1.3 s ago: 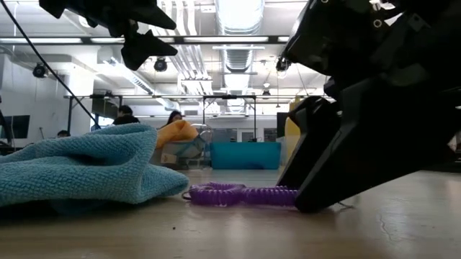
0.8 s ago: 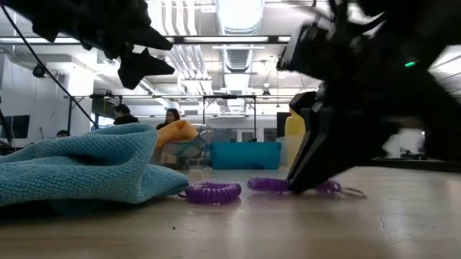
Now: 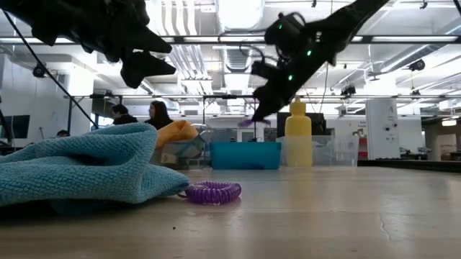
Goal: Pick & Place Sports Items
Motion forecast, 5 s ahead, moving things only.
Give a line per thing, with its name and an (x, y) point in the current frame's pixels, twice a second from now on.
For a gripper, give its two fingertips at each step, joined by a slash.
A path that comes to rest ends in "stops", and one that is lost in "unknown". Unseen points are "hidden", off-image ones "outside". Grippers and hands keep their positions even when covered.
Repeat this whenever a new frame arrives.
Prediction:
robot's left gripper: (174, 70)/(169, 50) (175, 71)/(171, 53) (173, 76)/(169, 59) (171, 80)/(167, 63) (170, 82)/(167, 63) outside outside outside outside outside outside
robot's right gripper: (252, 118)/(253, 118) (246, 126)/(247, 126) (235, 137)/(238, 134) (236, 115)/(243, 111) (238, 60)/(241, 70) outside/(226, 16) outside outside outside outside outside

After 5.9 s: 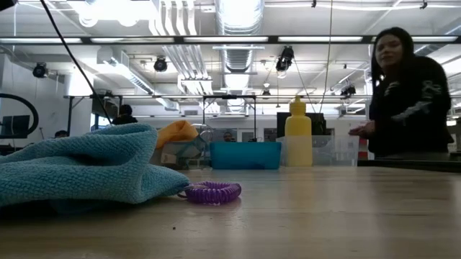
orange water bottle: hidden hidden hidden (111, 40) (157, 41) (203, 42) (221, 41) (232, 41) (236, 41) (254, 49) (306, 58)
robot's right gripper: outside outside outside outside outside outside outside outside outside outside (281, 23)/(283, 33)

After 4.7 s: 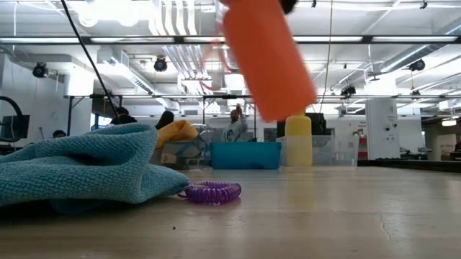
orange water bottle: (267, 54) (332, 61) (357, 67) (334, 77) (331, 95) (328, 112) (327, 124) (328, 128) (329, 132) stops
robot's left gripper: outside outside (164, 11)/outside (154, 42)/(136, 16) (153, 46)/(136, 19) (152, 48)/(135, 22) stops
robot's right gripper: outside/(225, 4) (318, 20)/(320, 27) (325, 26)/(330, 32) (323, 50)/(330, 52) (314, 74)/(323, 76) (315, 93)/(325, 93) (316, 101)/(326, 101) (317, 104)/(326, 104) (310, 113)/(328, 112) (310, 98)/(329, 97) (315, 44)/(326, 47)

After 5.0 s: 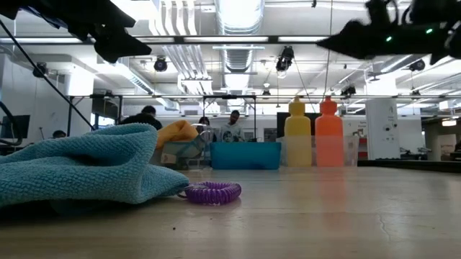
yellow spiral wristband: hidden hidden hidden hidden hidden hidden hidden hidden (445, 154) (342, 110) (256, 102)
robot's left gripper: (151, 51)/(133, 25) (151, 50)/(132, 26) (151, 50)/(132, 26) (152, 48)/(131, 28) (155, 41)/(134, 21) (155, 41)/(134, 21) (155, 41)/(134, 22) (155, 41)/(134, 21) (155, 41)/(134, 21) (155, 41)/(134, 21) (148, 67)/(128, 49)
robot's right gripper: (315, 44)/(326, 47) (346, 23)/(325, 49) (380, 5)/(338, 41) (379, 50)/(362, 76) (433, 92)/(440, 116) outside outside outside outside (317, 96)/(317, 96) (252, 97)/(252, 97)

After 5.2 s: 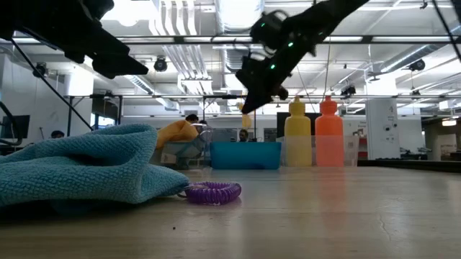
yellow spiral wristband: (244, 116) (239, 128) hidden hidden hidden hidden hidden hidden hidden hidden hidden
robot's left gripper: (147, 71)/(127, 52) (142, 82)/(125, 59) (141, 83)/(125, 60) (113, 78)/(93, 54) outside outside outside outside outside (107, 83)/(106, 83) (147, 34)/(147, 34)
robot's right gripper: (243, 112)/(243, 112) (235, 123)/(238, 123) (231, 108)/(244, 108) (203, 61)/(207, 75) (195, 17)/(181, 36) (201, 27)/(186, 47) (203, 36)/(188, 55) (209, 45)/(192, 63) (211, 47)/(193, 65) (207, 43)/(190, 62) (181, 27)/(176, 45)

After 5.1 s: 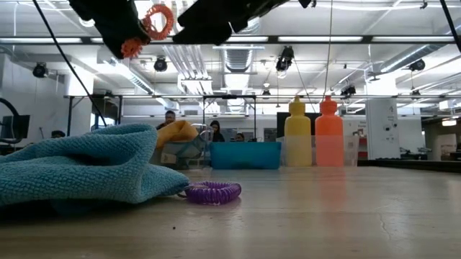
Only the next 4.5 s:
orange spiral wristband: (149, 31) (153, 33) (154, 35) (169, 51) (214, 100) (242, 114) hidden hidden hidden hidden
robot's left gripper: (146, 41)/(146, 41) (152, 43)/(152, 43) (153, 45)/(153, 45) (158, 52)/(154, 41) (158, 66)/(147, 41) (147, 84)/(139, 61) (147, 85)/(138, 62) (141, 90)/(131, 70) (128, 92)/(114, 65) (93, 100)/(64, 71)
robot's right gripper: (178, 21)/(173, 39) (165, 31)/(162, 37) (166, 33)/(165, 34) (179, 53)/(179, 53) (222, 92)/(223, 91) (244, 115)/(245, 115) (243, 121)/(249, 118) (252, 104)/(235, 119) (233, 107)/(223, 113) (212, 112)/(213, 121)

